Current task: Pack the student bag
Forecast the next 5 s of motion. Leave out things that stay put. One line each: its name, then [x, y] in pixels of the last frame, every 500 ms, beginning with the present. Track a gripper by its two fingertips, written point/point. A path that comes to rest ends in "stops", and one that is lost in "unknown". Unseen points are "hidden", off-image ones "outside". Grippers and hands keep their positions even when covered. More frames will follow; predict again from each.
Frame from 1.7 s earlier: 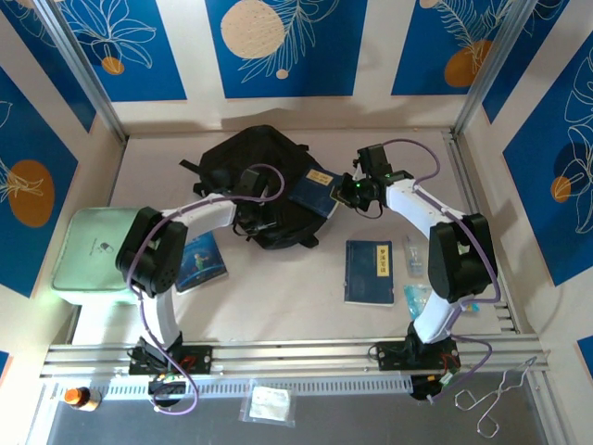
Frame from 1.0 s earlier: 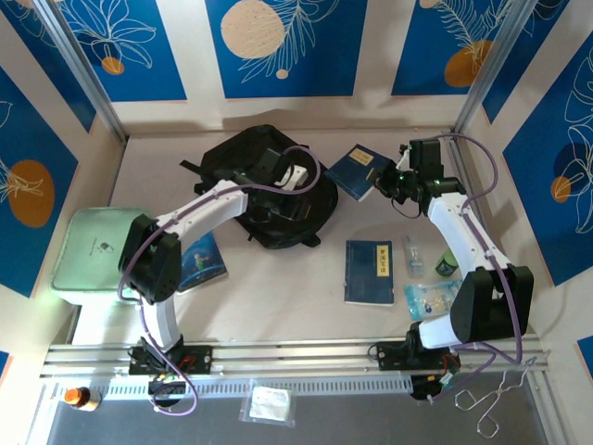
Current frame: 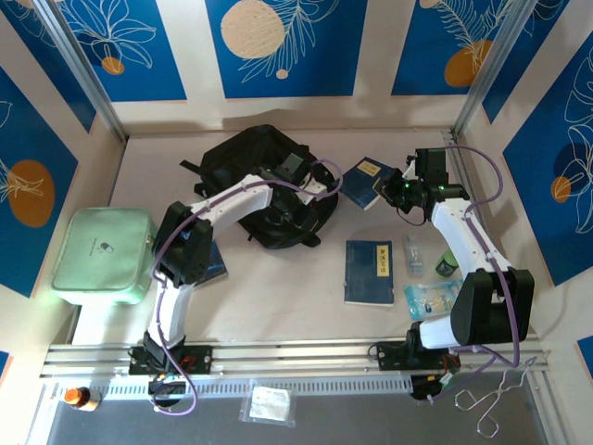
navy book with yellow label: [368, 183] [372, 182] [376, 181] [345, 198] [326, 209] hidden hidden hidden hidden hidden hidden
robot's left gripper: [307, 224]/[312, 227] [307, 226]/[311, 229] [306, 216]/[306, 216] [292, 188]/[292, 188] [300, 177]/[300, 177] [304, 170]/[304, 170] [304, 175]/[304, 175] [298, 176]/[298, 176] [279, 201]/[293, 203] [250, 214]/[267, 211] [238, 192]/[262, 188]
robot's right gripper: [378, 189]/[379, 190] [380, 186]/[382, 188] [389, 189]/[390, 190] [373, 201]/[374, 203] [335, 211]/[336, 212] [310, 194]/[311, 195] [293, 188]/[296, 192] [304, 190]/[311, 200] [353, 198]/[368, 212] [363, 215]/[378, 230] [358, 234]/[374, 249]

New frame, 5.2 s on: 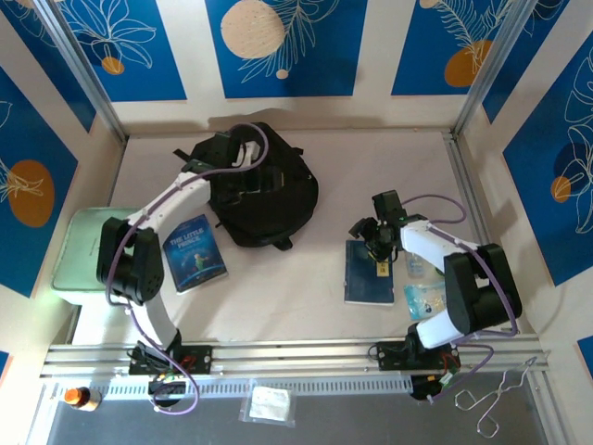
navy book with yellow label: [369, 273] [361, 251] [361, 251] [361, 251] [358, 251] [355, 249] [357, 245] [356, 239] [355, 236] [327, 208] [290, 165]
robot's left gripper: [253, 187]/[279, 183] [306, 211]/[332, 210] [333, 229]/[352, 228] [332, 239]/[346, 238] [334, 243]/[343, 242] [335, 243]/[346, 241] [339, 235]/[347, 234] [342, 232]/[349, 231] [343, 230]/[345, 230] [314, 200]/[314, 200] [274, 170]/[274, 170]
robot's right gripper: [357, 236]/[372, 251] [356, 215]/[367, 230] [378, 224]/[391, 235] [382, 245]/[389, 249] [377, 248]/[383, 253] [375, 248]/[380, 253] [376, 248]/[380, 252] [372, 243]/[375, 246] [372, 242]/[375, 245] [369, 220]/[381, 233] [337, 191]/[344, 212]

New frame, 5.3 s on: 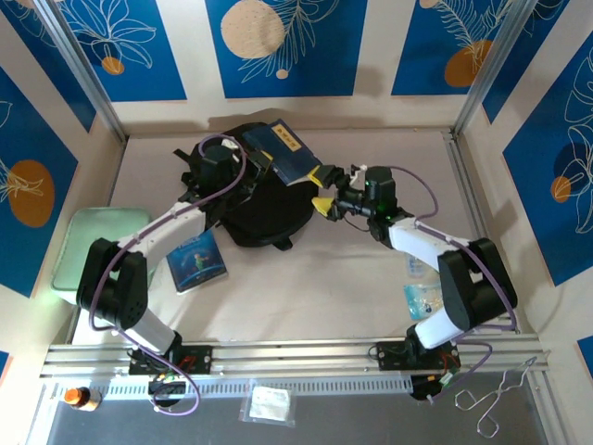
black backpack: [255, 184] [255, 184] [255, 184] [255, 184] [255, 184] [255, 184] [255, 184] [255, 185] [261, 191] [268, 193] [269, 193]
navy book with yellow label: [283, 152] [280, 145] [277, 156] [318, 164] [347, 182] [362, 189] [365, 189] [364, 187] [341, 197] [325, 210] [313, 208]
robot's left gripper: [270, 159]/[270, 159] [269, 153]/[269, 153] [265, 163]/[266, 159] [249, 196]/[270, 189] [273, 210]/[293, 220] [300, 202]/[311, 205] [305, 208]/[310, 209] [304, 202]/[304, 202] [302, 172]/[302, 172] [312, 166]/[312, 166] [315, 164]/[315, 164]
robot's right gripper: [311, 175]/[315, 198] [299, 155]/[300, 177] [296, 162]/[296, 164] [330, 172]/[331, 174] [364, 195]/[365, 197] [379, 195]/[380, 197] [379, 195]/[380, 197] [380, 195]/[380, 197] [361, 200]/[362, 202] [343, 217]/[345, 218] [325, 214]/[326, 216]

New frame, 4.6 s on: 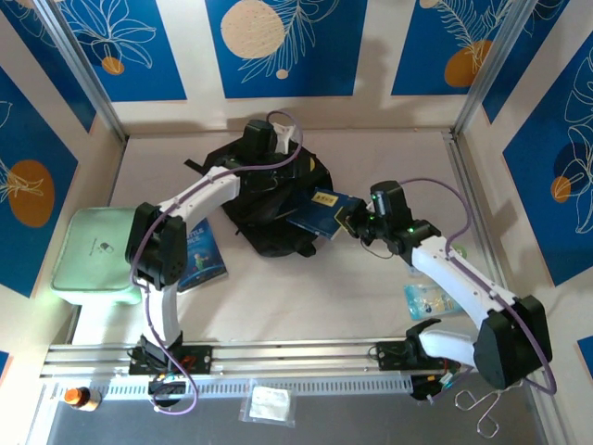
navy book with yellow label: [323, 212] [310, 207] [288, 195] hidden hidden hidden hidden hidden hidden hidden hidden
blue Little Prince book: [195, 254] [195, 254] [195, 254] [195, 254] [195, 254] [195, 254] [195, 254] [195, 254] [208, 244] stops
robot's left gripper: [313, 166]/[313, 166] [316, 164]/[316, 164] [317, 164]/[317, 164] [316, 162]/[316, 162] [314, 161]/[314, 161] [309, 162]/[314, 161] [230, 201]/[251, 193] [199, 254]/[224, 244] [219, 244]/[242, 234] [177, 247]/[203, 229] [181, 258]/[200, 244]
robot's right gripper: [339, 217]/[340, 219] [325, 211]/[326, 212] [312, 202]/[314, 203] [294, 190]/[298, 196] [296, 195]/[302, 205] [320, 197]/[328, 208] [325, 188]/[344, 199] [301, 191]/[321, 198] [293, 192]/[313, 198] [233, 214]/[250, 212] [223, 233]/[234, 231]

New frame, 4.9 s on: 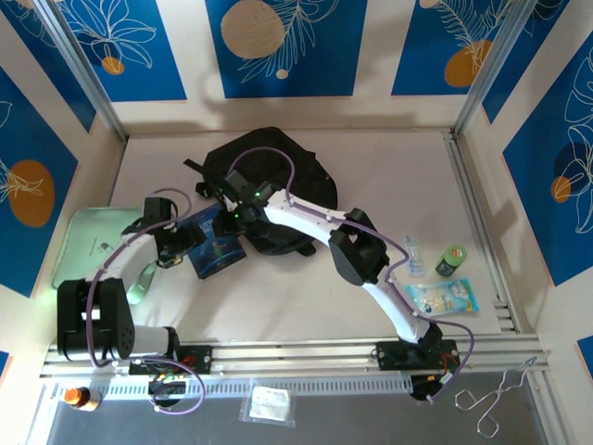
blue Little Prince book: [211, 241] [211, 240] [212, 239] [214, 236] [213, 231] [201, 209] [225, 175] [254, 160] [269, 154] [272, 156] [309, 161]
robot's left gripper: [178, 256]/[199, 241] [186, 261]/[204, 248] [191, 259]/[206, 247] [196, 244]/[205, 236] [203, 244]/[207, 240] [189, 224]/[191, 223] [216, 181]/[217, 180] [257, 166]/[258, 164] [271, 165]/[271, 163] [272, 166]/[273, 164] [261, 183]/[279, 174]
robot's right gripper: [221, 232]/[235, 230] [226, 239]/[237, 237] [227, 240]/[237, 238] [231, 238]/[240, 237] [232, 237]/[239, 236] [243, 207]/[257, 208] [293, 191]/[308, 202] [300, 169]/[306, 188] [293, 159]/[295, 178] [293, 164]/[294, 169] [323, 170]/[323, 171]

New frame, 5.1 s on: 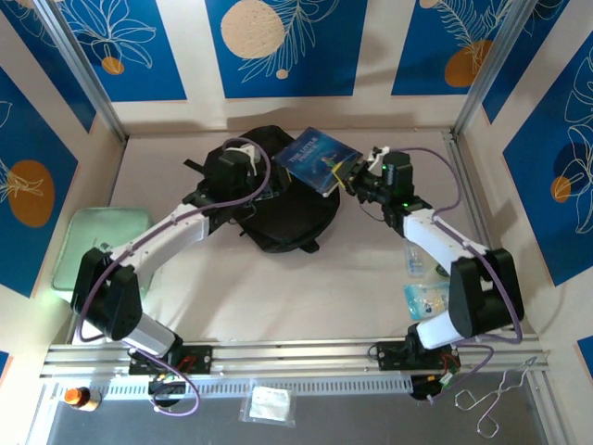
black backpack: [272, 188] [272, 188] [272, 188] [273, 189] [279, 195] [285, 200] stops
blue Little Prince book: [318, 161] [359, 167] [381, 172] [391, 178] [380, 190] [348, 211] [335, 218] [337, 210] [319, 198] [303, 188] [301, 187]
robot's left gripper: [265, 182]/[286, 176] [305, 208]/[324, 219] [305, 217]/[319, 230] [305, 214]/[308, 217] [306, 185]/[306, 186] [312, 170]/[313, 170] [315, 167]/[315, 167] [315, 169]/[316, 170] [320, 169]/[320, 169] stops
robot's right gripper: [335, 169]/[336, 171] [376, 176]/[377, 177] [395, 182]/[396, 183] [401, 187]/[402, 188] [398, 201]/[399, 202] [356, 218]/[357, 220] [347, 222]/[348, 224] [349, 218]/[350, 220] [331, 212]/[333, 213] [315, 195]/[316, 197] [317, 199]/[324, 211]

